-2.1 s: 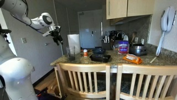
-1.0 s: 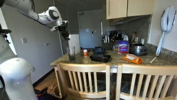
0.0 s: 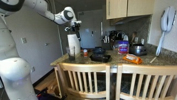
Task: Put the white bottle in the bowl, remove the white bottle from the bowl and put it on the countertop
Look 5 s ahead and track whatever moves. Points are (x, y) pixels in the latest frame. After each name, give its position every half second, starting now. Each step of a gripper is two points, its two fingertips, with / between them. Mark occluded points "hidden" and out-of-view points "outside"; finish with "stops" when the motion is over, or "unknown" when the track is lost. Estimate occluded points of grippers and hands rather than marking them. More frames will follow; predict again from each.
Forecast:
white bottle with orange label: (85, 53) (85, 53) (85, 53) (85, 53) (85, 53) (87, 53) (88, 54) stops
gripper: (81, 41)/(80, 39) (84, 45)/(84, 44) (84, 47)/(85, 46) (84, 46)/(85, 45) (84, 48)/(85, 47) (83, 49)/(84, 48) (83, 51)/(84, 50) (83, 48)/(84, 47) (86, 48)/(88, 47) (87, 48)/(90, 47) (86, 50)/(88, 49)

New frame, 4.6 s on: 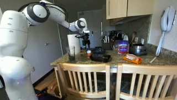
white bottle with orange label: (89, 54) (89, 54) (89, 54) (89, 54) (88, 54) (90, 51) (94, 45) (98, 40) (99, 42) (98, 45) (97, 47)
gripper: (86, 49)/(89, 48) (86, 50)/(88, 49) (87, 49)/(91, 48) (86, 51)/(90, 50) (87, 52)/(90, 51) (88, 52)/(90, 52) (90, 41)/(92, 40) (95, 36)/(98, 34) (98, 41)/(100, 40) (95, 44)/(96, 43) (95, 46)/(96, 45)

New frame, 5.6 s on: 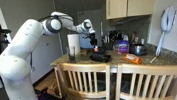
gripper: (95, 48)/(97, 47) (94, 48)/(97, 46) (94, 45)/(98, 43) (94, 38)/(98, 34) (93, 39)/(97, 36) (95, 42)/(98, 39) (94, 44)/(97, 42) (94, 46)/(97, 44) (94, 46)/(98, 44) (94, 46)/(98, 44) (94, 48)/(98, 46)

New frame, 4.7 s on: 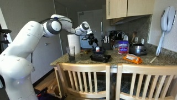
white bottle with orange label: (98, 50) (98, 50) (97, 50) (97, 50) (97, 49) (97, 47) (98, 44) (97, 41) (93, 41) (88, 45) (86, 48)
gripper: (94, 48)/(98, 46) (94, 47)/(98, 46) (94, 47)/(98, 45) (94, 49)/(98, 47) (94, 49)/(98, 47) (95, 49)/(98, 48) (96, 47)/(98, 45) (94, 37)/(96, 36) (94, 38)/(95, 37) (87, 44)/(87, 44) (87, 45)/(87, 46)

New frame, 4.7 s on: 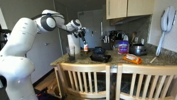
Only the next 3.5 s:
white bottle with orange label: (86, 47) (87, 48) (88, 49) (88, 51) stops
gripper: (86, 44)/(86, 45) (87, 45)/(88, 46) (88, 47)/(89, 47) (87, 49)/(88, 49) (87, 49)/(88, 49) (87, 48)/(88, 47) (88, 41)/(90, 39) (85, 27)/(88, 26)

